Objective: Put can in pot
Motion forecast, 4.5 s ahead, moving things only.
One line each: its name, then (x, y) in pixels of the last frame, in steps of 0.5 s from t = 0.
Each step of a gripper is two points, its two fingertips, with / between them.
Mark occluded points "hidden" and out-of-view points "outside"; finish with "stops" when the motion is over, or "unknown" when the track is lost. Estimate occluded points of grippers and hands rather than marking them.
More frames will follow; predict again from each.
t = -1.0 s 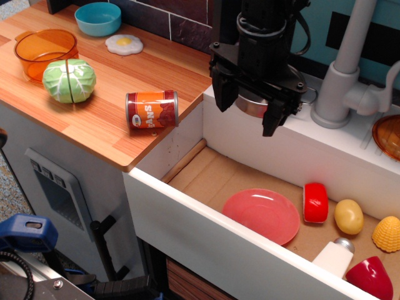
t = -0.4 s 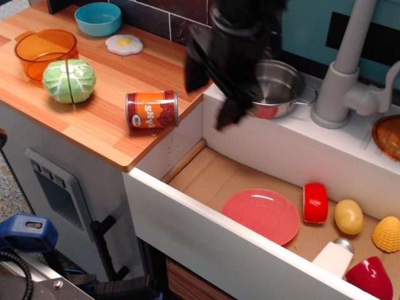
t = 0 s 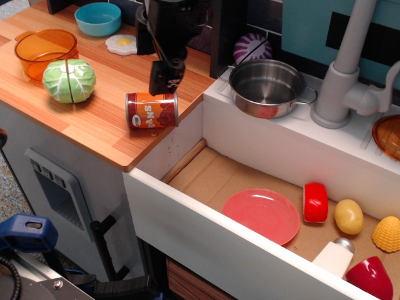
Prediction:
orange and red beans can: (152, 110) (152, 110) (154, 108) (165, 98) (178, 86) (239, 58) (272, 46) (285, 45) stops
black robot gripper: (143, 54)/(160, 94) (144, 67)/(154, 108) (144, 80)/(151, 118) (152, 84)/(156, 119) (162, 77)/(166, 112) (225, 52)/(225, 85) (258, 41)/(258, 73) (268, 37)/(268, 68) stops

